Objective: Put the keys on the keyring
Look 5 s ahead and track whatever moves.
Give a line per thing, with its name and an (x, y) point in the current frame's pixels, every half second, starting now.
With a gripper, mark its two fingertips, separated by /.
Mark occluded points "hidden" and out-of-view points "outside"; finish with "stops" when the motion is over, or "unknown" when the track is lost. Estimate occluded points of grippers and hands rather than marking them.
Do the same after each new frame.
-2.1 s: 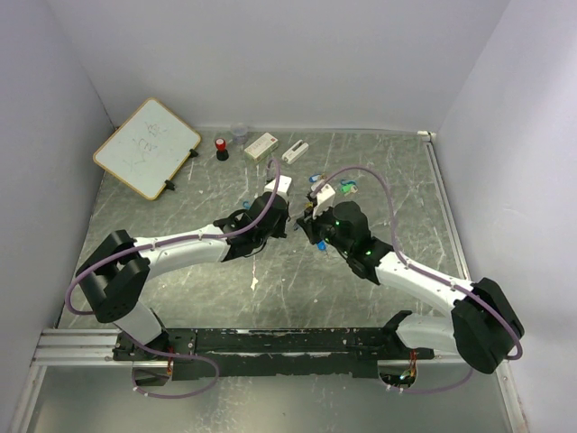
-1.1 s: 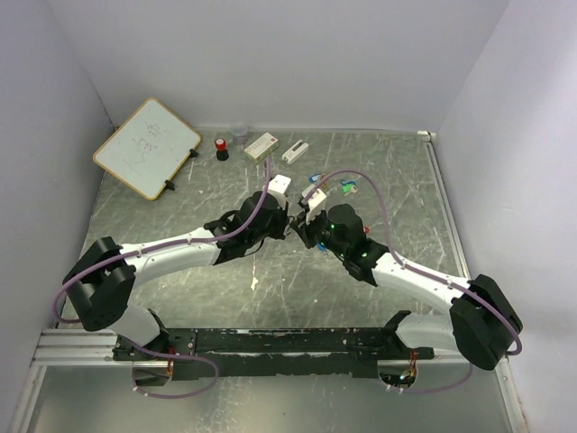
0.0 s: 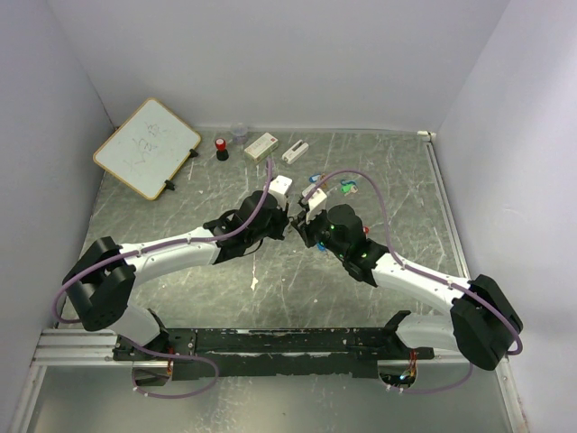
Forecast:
key with black tag: (293, 223) (292, 224) (293, 224) (292, 225) (292, 224) (293, 224) (295, 223) (299, 222) (307, 215) (323, 196) hidden
robot's left gripper: (287, 220)/(287, 220) (287, 220)/(287, 220) (287, 220)/(287, 220) (287, 220)/(287, 220) (288, 221)/(288, 221) (288, 220)/(288, 220) (288, 221)/(288, 221) (287, 221)/(292, 224) (272, 217)/(292, 224) (255, 220)/(282, 226) (254, 221)/(280, 226)
robot's right gripper: (291, 222)/(292, 222) (291, 222)/(292, 222) (291, 222)/(292, 222) (291, 223)/(292, 222) (291, 223)/(292, 222) (292, 222)/(293, 221) (295, 220)/(295, 220) (297, 219)/(298, 219) (302, 217)/(303, 217) (325, 206)/(326, 205) (349, 204)/(349, 204)

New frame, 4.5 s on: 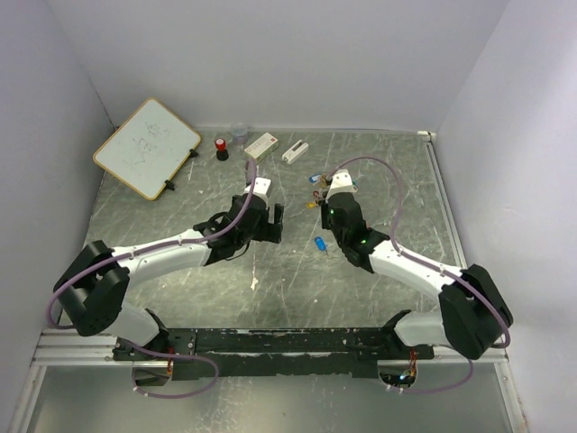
key with black tag: (323, 196) hidden hidden hidden hidden hidden (343, 203) stops
key with red tag: hidden hidden hidden (361, 230) (357, 232) (352, 233) (350, 234) hidden hidden (347, 234) (339, 229)
robot's right gripper: (326, 205)/(326, 205) (349, 204)/(349, 204) (347, 200)/(361, 202) (341, 203)/(359, 206) (342, 219)/(357, 220) (343, 223)/(355, 225) (345, 224)/(351, 225) (348, 222)/(352, 223) (350, 225)/(353, 225) (352, 227)/(353, 227) (337, 214)/(338, 214)

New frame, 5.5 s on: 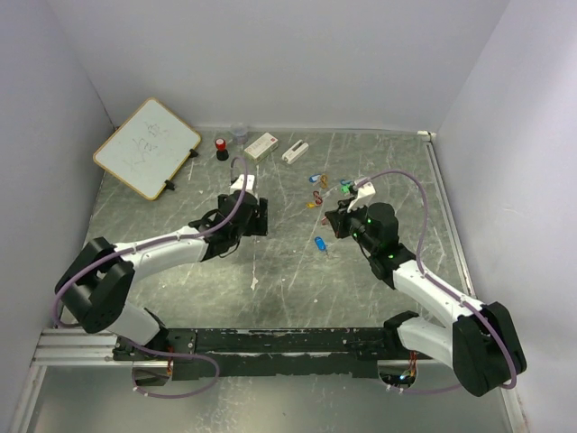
robot's left gripper: (240, 218)/(265, 221) (245, 223)/(268, 225) (246, 224)/(269, 224) (248, 222)/(268, 220) (246, 223)/(266, 221) (240, 227)/(259, 227) (250, 224)/(264, 226) (254, 222)/(267, 223) (252, 220)/(266, 221) (260, 220)/(260, 220) (262, 222)/(262, 222)

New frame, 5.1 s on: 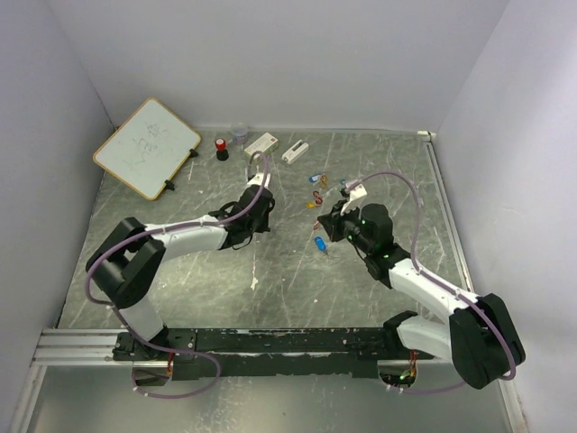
key with red tag: (316, 226) (304, 230) (303, 231) (303, 231) (304, 231) (304, 229) (305, 228) (307, 225) (309, 222) (312, 223) (317, 221)
orange carabiner keyring: hidden (291, 215) (297, 221) (299, 223) (301, 225) (301, 224) (302, 223) hidden (307, 225) (309, 226) (314, 225)
robot's left gripper: (265, 219)/(265, 219) (290, 223)/(290, 223) (294, 226)/(294, 226) (298, 227)/(298, 227) (300, 229)/(300, 229) (299, 228)/(299, 228) (300, 228)/(300, 228) (295, 225)/(307, 231) (285, 216)/(303, 223) (277, 218)/(296, 224) (280, 219)/(299, 225)
robot's right gripper: (318, 218)/(319, 217) (305, 223)/(305, 223) (303, 224)/(304, 224) (302, 224)/(303, 224) (303, 225)/(303, 224) (303, 223)/(304, 223) (306, 220)/(307, 220) (307, 218)/(308, 218) (310, 217)/(310, 216) (312, 216)/(313, 215) (317, 216)/(318, 216)

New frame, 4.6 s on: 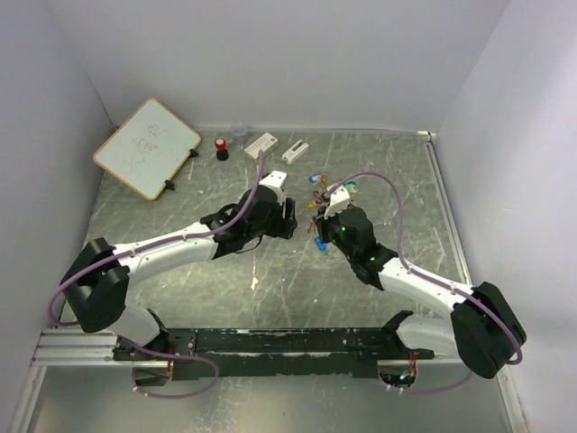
robot's left gripper: (277, 218)/(296, 223) (280, 220)/(299, 226) (274, 220)/(293, 225) (264, 214)/(284, 218) (278, 220)/(296, 225) (290, 224)/(307, 231) (296, 219)/(312, 228) (287, 223)/(305, 230) (293, 225)/(308, 234) (298, 219)/(311, 229) (301, 219)/(312, 228)

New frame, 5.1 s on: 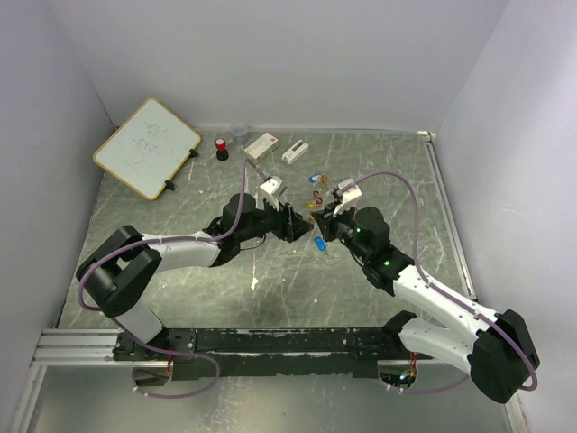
key with red tag: (312, 217) (312, 217) (312, 218) (313, 219) (313, 220) (314, 220) (320, 217) (321, 213) (295, 196) (281, 189) (285, 192)
orange carabiner keyring: (310, 219) (310, 218) (309, 218) (309, 218) (310, 218) (311, 220) (317, 219) (319, 217) (293, 199) (280, 190) (292, 190)
robot's left gripper: (303, 218)/(313, 227) (306, 219)/(313, 225) (308, 220)/(312, 223) (307, 218)/(312, 222) (310, 220)/(310, 220) (309, 219)/(311, 221) (305, 215)/(309, 219) (265, 204)/(287, 209) (230, 208)/(254, 206) (228, 214)/(252, 211) (231, 219)/(255, 217)
robot's right gripper: (313, 213)/(314, 212) (313, 213)/(314, 212) (313, 213)/(313, 212) (312, 213)/(313, 213) (312, 213)/(313, 213) (313, 213)/(314, 213) (319, 211)/(319, 211) (323, 206)/(324, 206) (292, 187)/(292, 187) (281, 178)/(285, 177) (295, 191)/(312, 188)

